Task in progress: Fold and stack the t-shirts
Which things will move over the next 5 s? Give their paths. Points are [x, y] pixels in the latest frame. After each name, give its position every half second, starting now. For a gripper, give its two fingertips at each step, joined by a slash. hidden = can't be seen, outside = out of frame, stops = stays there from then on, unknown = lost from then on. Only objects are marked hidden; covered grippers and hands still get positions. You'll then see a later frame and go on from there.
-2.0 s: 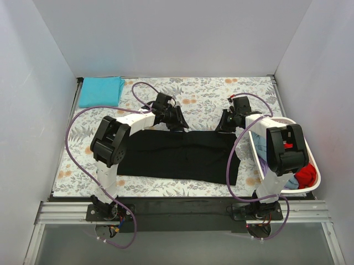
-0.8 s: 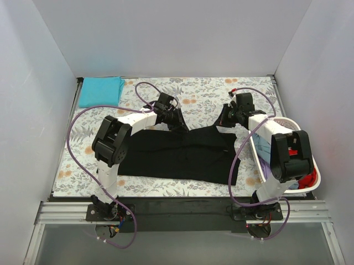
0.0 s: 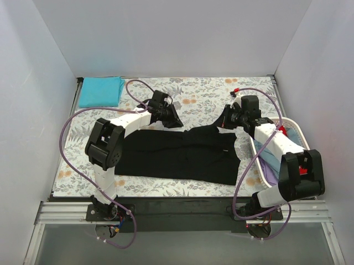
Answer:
robot's left gripper: [182, 126]/[183, 126] [181, 130]/[183, 130] [182, 134]/[184, 133] [185, 137]/[187, 136] [184, 147]/[185, 146] [184, 149]/[185, 148] [180, 149]/[181, 148] [187, 130]/[189, 129] [194, 138]/[197, 138] [189, 147]/[191, 146] [186, 149]/[188, 149]
robot's right gripper: [213, 123]/[213, 123] [212, 129]/[212, 129] [212, 137]/[212, 137] [213, 147]/[213, 147] [213, 150]/[215, 150] [215, 146]/[221, 146] [202, 151]/[209, 150] [198, 160]/[205, 157] [206, 146]/[213, 145] [204, 145]/[211, 145] [201, 149]/[208, 149]

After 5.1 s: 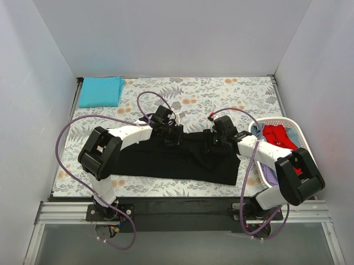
robot's left gripper: [186, 150]/[187, 150] [180, 155]/[181, 155] [178, 150]/[180, 150] [178, 148]/[180, 148] [178, 147]/[180, 147] [182, 137]/[184, 137] [187, 145]/[189, 145] [182, 157]/[183, 157] [169, 140]/[170, 140] [141, 128]/[141, 128] [132, 132]/[133, 132]
robot's right gripper: [201, 150]/[208, 149] [197, 156]/[204, 154] [196, 166]/[202, 164] [205, 162]/[213, 162] [207, 160]/[208, 160] [202, 163]/[202, 163] [200, 174]/[200, 174] [201, 170]/[208, 167] [224, 145]/[232, 146] [228, 139]/[235, 140] [228, 132]/[228, 132]

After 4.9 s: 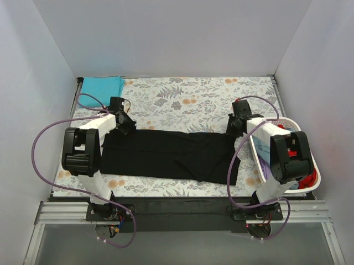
black t-shirt: [173, 155] [169, 151] [169, 149] [169, 149] [169, 149] [169, 149] [169, 149] [170, 148] [173, 144] [185, 139] [185, 138]
robot's left gripper: [135, 130]/[136, 130] [126, 131]/[127, 130] [126, 130]/[128, 128] [122, 128]/[123, 127] [122, 140]/[122, 139] [120, 142]/[121, 141] [122, 135]/[124, 132] [149, 151]/[150, 150] [167, 151]/[167, 150] [194, 138]/[196, 136] [178, 137]/[181, 138]
robot's right gripper: [227, 135]/[229, 135] [231, 127]/[231, 127] [226, 122]/[234, 124] [222, 135]/[229, 136] [221, 140]/[222, 141] [225, 137]/[225, 137] [219, 135]/[227, 136] [204, 143]/[213, 143] [198, 114]/[208, 114] [195, 96]/[208, 94] [203, 96]/[216, 96]

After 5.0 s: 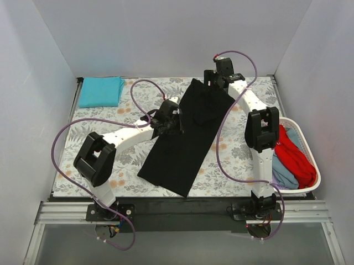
black t-shirt: [185, 138] [185, 139] [194, 144] [193, 144] [189, 139] stops
robot's left gripper: [181, 131]/[185, 131] [174, 152]/[177, 152] [188, 161]/[191, 161] [186, 161]/[189, 160] [183, 154]/[185, 154] [171, 132]/[173, 131] [160, 159]/[162, 158] [161, 180]/[164, 179] [161, 184]/[164, 183] stops
robot's right gripper: [204, 90]/[218, 90] [199, 106]/[212, 105] [189, 106]/[200, 103] [185, 104]/[197, 101] [185, 92]/[198, 90] [203, 111]/[218, 110] [207, 152]/[219, 152] [212, 184]/[219, 183] [212, 190]/[218, 189] [211, 190]/[214, 190] [216, 191]/[216, 191]

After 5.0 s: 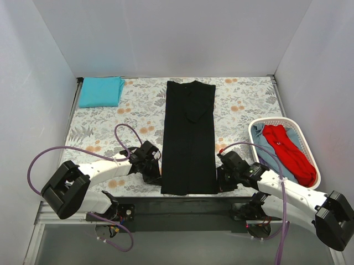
black t-shirt: [190, 139] [191, 140] [191, 140] [191, 140] [191, 137] [191, 129] [190, 122] [190, 118] [190, 115] stops
robot's left gripper: [162, 185]/[163, 185] [161, 185]/[163, 185] [161, 187]/[165, 185] [162, 193]/[165, 193] [163, 190]/[164, 190] [170, 158]/[171, 158] [174, 131]/[175, 130] [171, 117]/[171, 117] [170, 114]/[171, 113] [165, 113]/[171, 109] [173, 104]/[174, 104]
robot's right gripper: [215, 191]/[215, 191] [217, 192]/[217, 192] [217, 192]/[217, 192] [217, 192]/[217, 192] [216, 190]/[216, 190] [208, 163]/[208, 163] [207, 131]/[207, 131] [209, 120]/[209, 120] [212, 117]/[212, 117] [208, 113]/[217, 116] [199, 106]/[203, 107]

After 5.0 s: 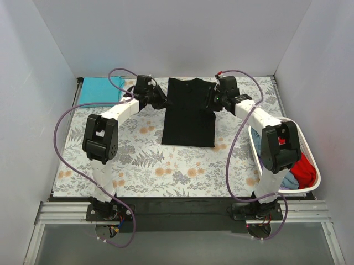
robot's left gripper: [171, 105]/[173, 104] [177, 112]/[177, 111] [175, 111]/[176, 110] [175, 110]/[176, 109] [175, 110]/[176, 109] [172, 101]/[174, 99] [168, 139]/[170, 137] [159, 140]/[164, 136] [163, 146]/[167, 143] [166, 145]/[167, 144] [164, 147]/[165, 146]
robot's right gripper: [201, 107]/[206, 108] [190, 112]/[192, 112] [200, 107]/[202, 109] [206, 97]/[209, 98] [208, 116]/[210, 118] [211, 116]/[214, 117] [210, 143]/[213, 144] [216, 146]/[221, 148] [215, 146]/[220, 148] [214, 145]/[216, 146] [214, 149]/[214, 149]

